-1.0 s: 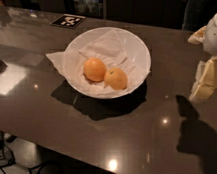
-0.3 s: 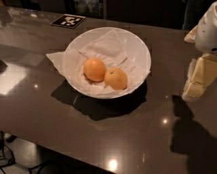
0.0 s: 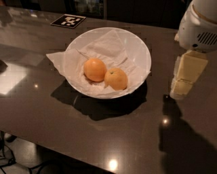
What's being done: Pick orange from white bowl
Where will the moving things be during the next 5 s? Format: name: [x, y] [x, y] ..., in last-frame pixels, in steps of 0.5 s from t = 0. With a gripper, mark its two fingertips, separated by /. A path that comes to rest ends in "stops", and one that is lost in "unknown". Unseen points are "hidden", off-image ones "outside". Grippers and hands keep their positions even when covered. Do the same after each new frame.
robot gripper with yellow fingers: [176, 97]/[176, 39] [173, 95]/[174, 37] [153, 95]/[155, 37] [132, 94]/[139, 38] [128, 90]/[139, 37] [119, 85]/[137, 41] [113, 84]/[135, 48] [109, 87]/[133, 55] [105, 87]/[132, 60] [104, 85]/[129, 62] [105, 84]/[127, 63]

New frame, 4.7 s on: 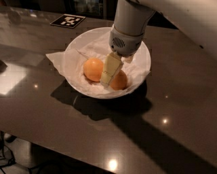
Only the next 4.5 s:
orange with green stem: [116, 79] [116, 79] [116, 79] [116, 79] [116, 79] [116, 79] [117, 79] [119, 77] [122, 74] [125, 69]
robot gripper with yellow fingers: [104, 85]/[128, 62] [105, 84]/[127, 63] [106, 85]/[127, 66] [108, 86]/[126, 70] [109, 88]/[126, 74] [110, 90]/[126, 77] [110, 89]/[125, 77] [113, 88]/[126, 75] [117, 87]/[129, 71] [122, 87]/[132, 66]

